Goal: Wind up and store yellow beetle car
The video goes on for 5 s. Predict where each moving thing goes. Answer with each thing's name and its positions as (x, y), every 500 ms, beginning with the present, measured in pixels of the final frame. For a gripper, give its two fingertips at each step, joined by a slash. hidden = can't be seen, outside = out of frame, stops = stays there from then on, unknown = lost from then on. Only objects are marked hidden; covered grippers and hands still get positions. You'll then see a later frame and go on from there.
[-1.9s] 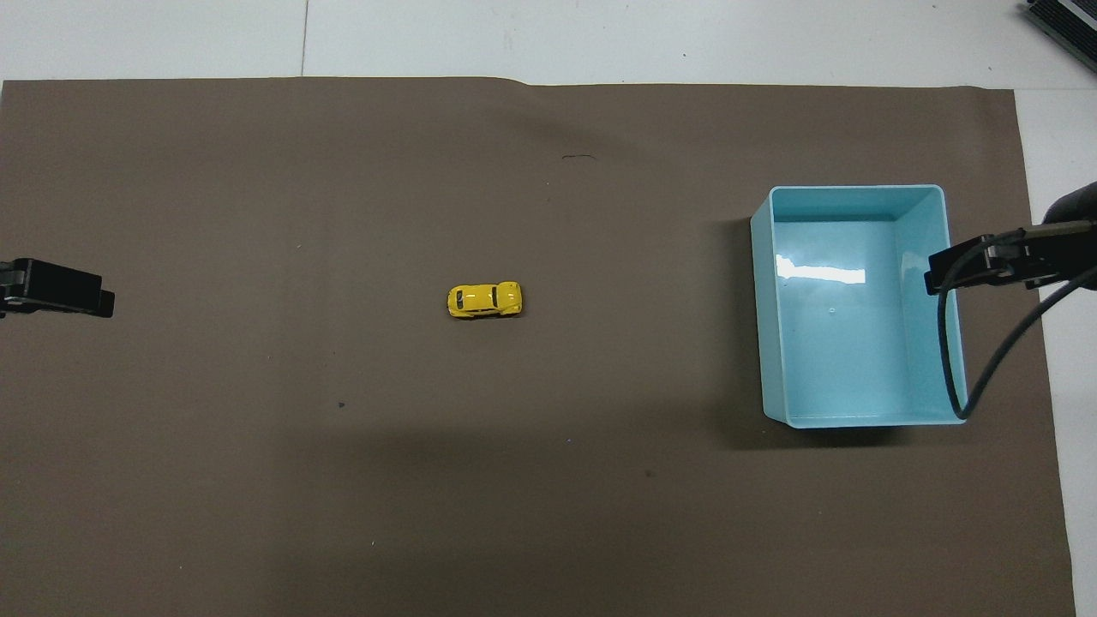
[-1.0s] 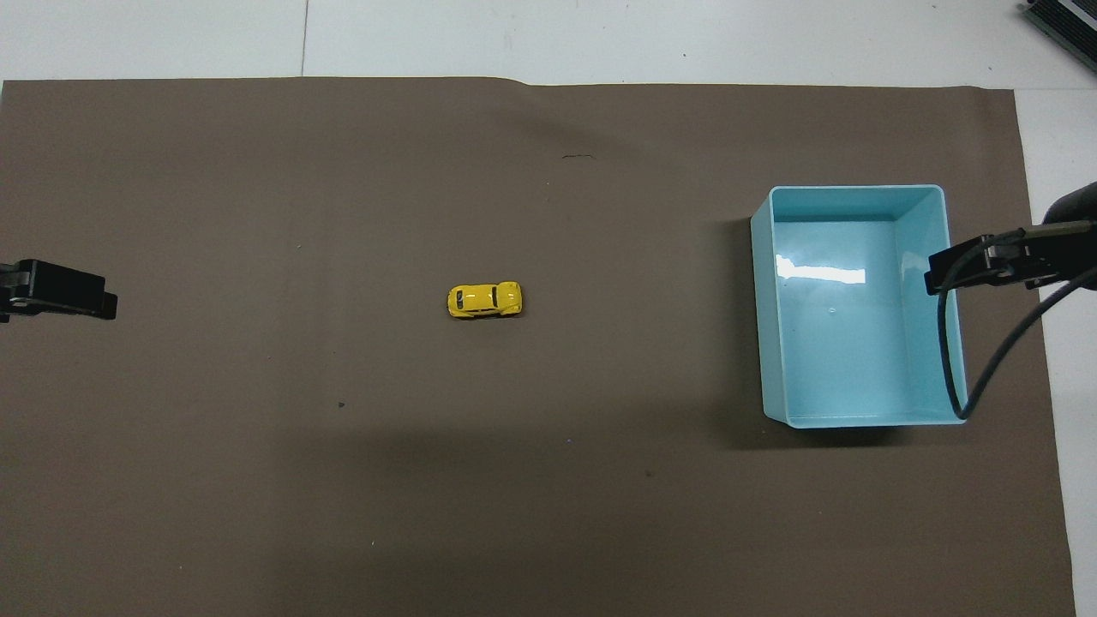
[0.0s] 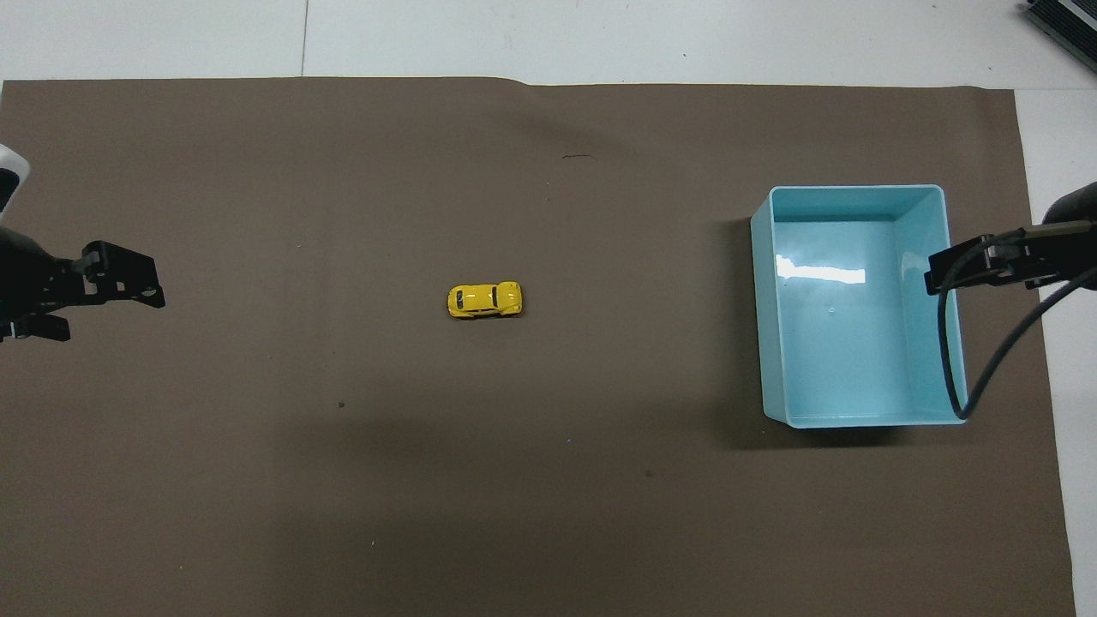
robot's left gripper: (147, 299)/(53, 327) (174, 285)/(92, 333) (202, 272)/(140, 338) (220, 254)/(178, 330) (280, 238)/(273, 316) (359, 223)/(378, 291) (440, 247)/(460, 306) (474, 278)/(495, 333) (482, 283)/(494, 318) (487, 286)/(493, 313) (481, 286)/(486, 312)

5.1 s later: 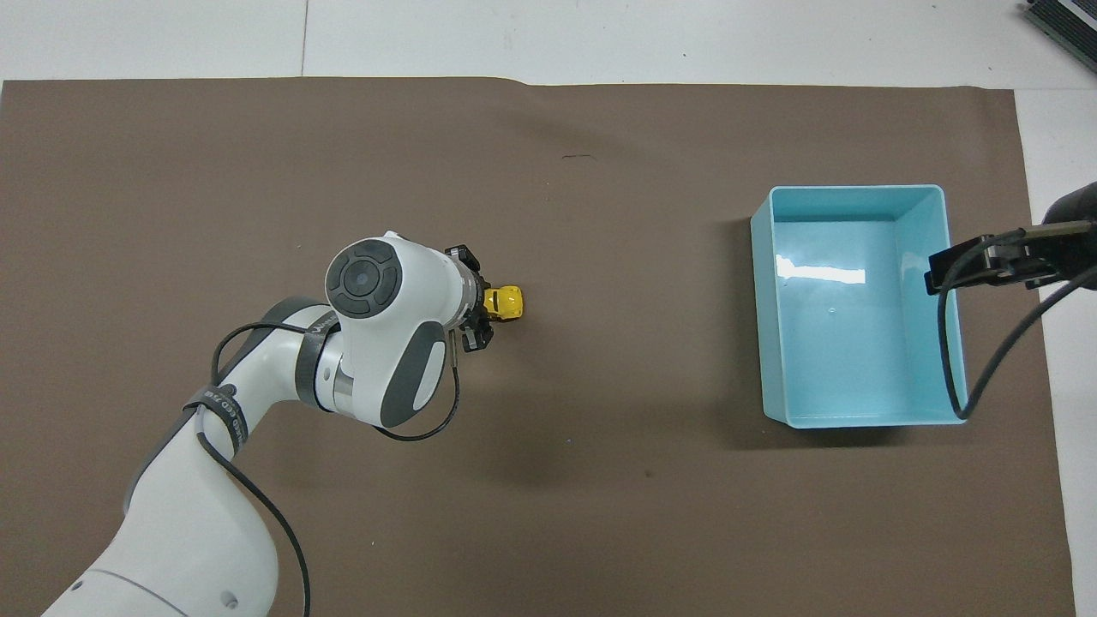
yellow beetle toy car: (485, 303) (446, 302) (428, 303) (428, 303) (501, 304) (701, 305) (710, 303) stops
robot's left gripper: (473, 286)/(479, 312) (422, 284)/(426, 311) (412, 283)/(415, 310) (391, 265)/(397, 320) (372, 241)/(381, 304) (343, 213)/(354, 279) (289, 170)/(293, 243) (262, 173)/(243, 247) (258, 206)/(203, 260) (238, 241)/(164, 269) (195, 273)/(112, 282)
robot's right gripper: (1027, 277)/(935, 283) (1027, 277)/(935, 283) (1027, 277)/(935, 283) (1027, 277)/(935, 283) (1027, 277)/(935, 283) (1027, 277)/(935, 283) (1027, 277)/(935, 283) (1027, 277)/(935, 283) (1026, 277)/(934, 283) (990, 287)/(897, 279) (919, 311)/(830, 276)

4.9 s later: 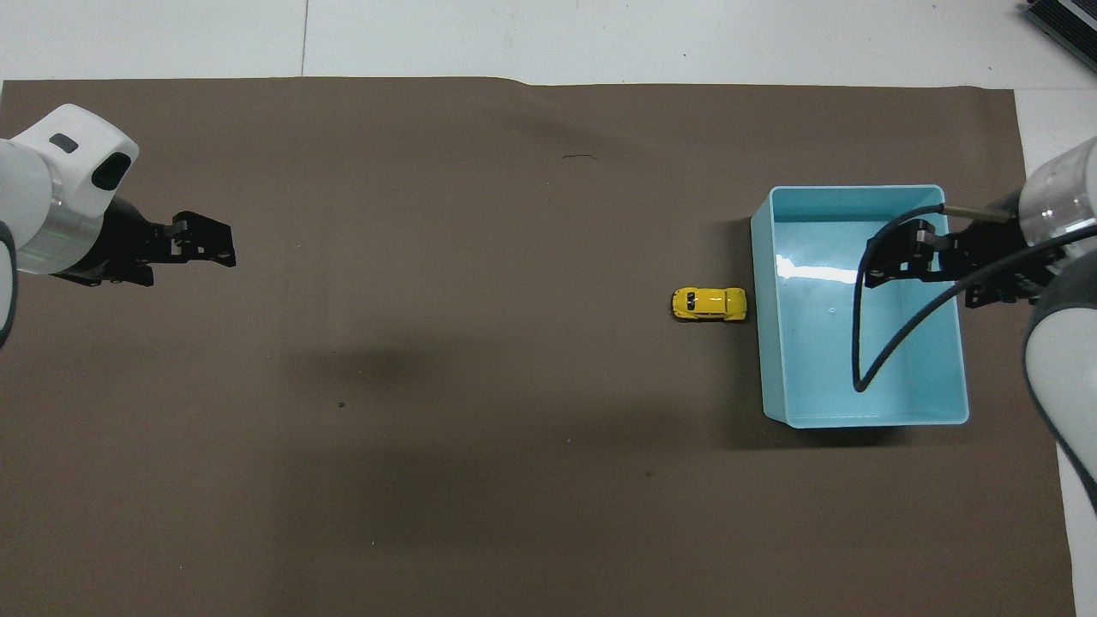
robot's left gripper: (208, 268)/(127, 280) (161, 279)/(70, 285) (128, 294)/(29, 297) (103, 301)/outside (90, 317)/outside stops
robot's right gripper: (933, 306)/(841, 278) (875, 314)/(799, 262) (808, 318)/(764, 243) (763, 326)/(745, 253) (736, 326)/(723, 262) (722, 331)/(711, 271) (716, 332)/(705, 274) (717, 335)/(707, 278) (712, 324)/(707, 294) (703, 321)/(698, 293) (718, 304)/(712, 273)

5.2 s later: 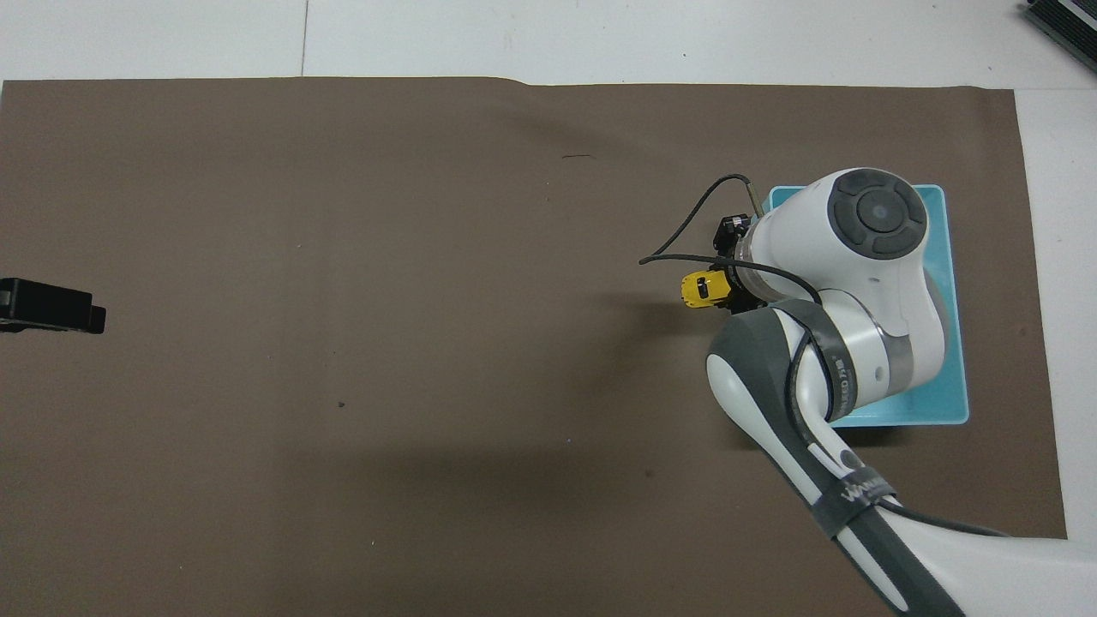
yellow beetle toy car: (723, 286) (730, 292) (739, 298) (781, 297) (893, 299) (890, 304) (864, 313) (849, 319) (841, 321) stops
robot's right gripper: (725, 302)/(717, 271) (737, 306)/(721, 275) (783, 300)/(758, 275) (860, 297)/(830, 280) (908, 301)/(874, 295) (899, 310)/(865, 308) (870, 317)/(839, 319) (856, 321)/(827, 323) (886, 301)/(823, 306) (924, 272)/(854, 277) (945, 262)/(869, 267)

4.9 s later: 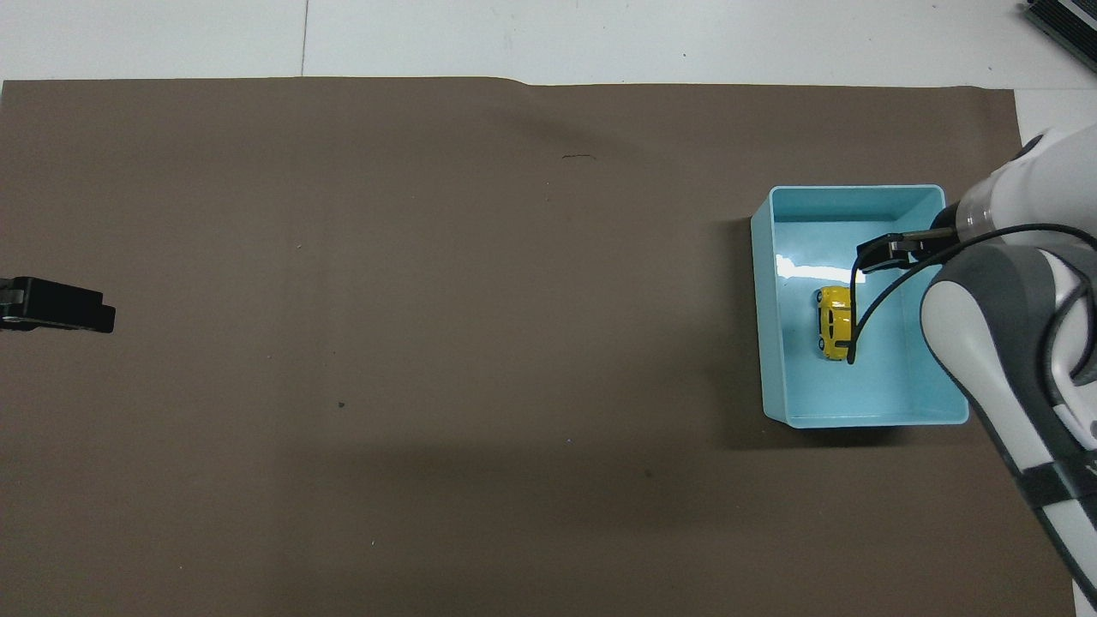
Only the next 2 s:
robot's right gripper: (941, 260)/(866, 265) (923, 275)/(842, 278) (974, 282)/(884, 283) (989, 287)/(898, 286) (980, 295)/(891, 293)

